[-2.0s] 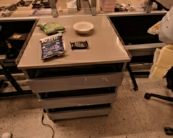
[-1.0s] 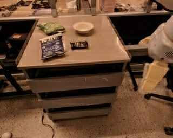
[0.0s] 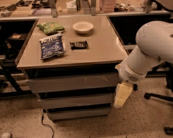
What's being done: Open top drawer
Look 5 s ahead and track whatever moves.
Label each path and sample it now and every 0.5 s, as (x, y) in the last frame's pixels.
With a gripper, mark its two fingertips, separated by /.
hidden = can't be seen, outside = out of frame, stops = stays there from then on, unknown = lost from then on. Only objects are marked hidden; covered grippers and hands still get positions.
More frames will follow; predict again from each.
gray drawer: (75, 79) (75, 79) (75, 79) (75, 79) (75, 79) (75, 79) (75, 79) (75, 79) (75, 80) (75, 81) (76, 83)
robot gripper with yellow fingers: (117, 106)/(115, 67) (117, 107)/(115, 68) (108, 109)/(109, 72) (101, 105)/(103, 71) (97, 102)/(100, 71) (96, 101)/(99, 72) (96, 101)/(98, 73) (95, 101)/(98, 73) (96, 102)/(99, 74) (97, 104)/(100, 75) (100, 110)/(102, 77)

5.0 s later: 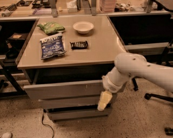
gray drawer: (76, 83) (76, 87) (76, 88) (76, 88) (76, 88) (76, 88) (76, 90) (76, 91) stops
robot gripper with yellow fingers: (100, 110)/(102, 77) (102, 114)/(105, 83) (107, 119)/(110, 85) (105, 117)/(108, 83) (104, 119)/(107, 84) (103, 122)/(107, 87) (105, 125)/(108, 89) (110, 130)/(113, 92) (118, 137)/(123, 99) (122, 137)/(126, 100) (113, 133)/(118, 93)

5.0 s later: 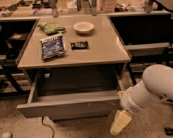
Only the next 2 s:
gray drawer: (76, 92) (76, 92) (76, 92) (76, 93) (76, 96)
robot gripper with yellow fingers: (113, 133)/(118, 93) (105, 127)/(108, 90) (100, 124)/(102, 90) (104, 129)/(106, 94) (110, 134)/(112, 99)

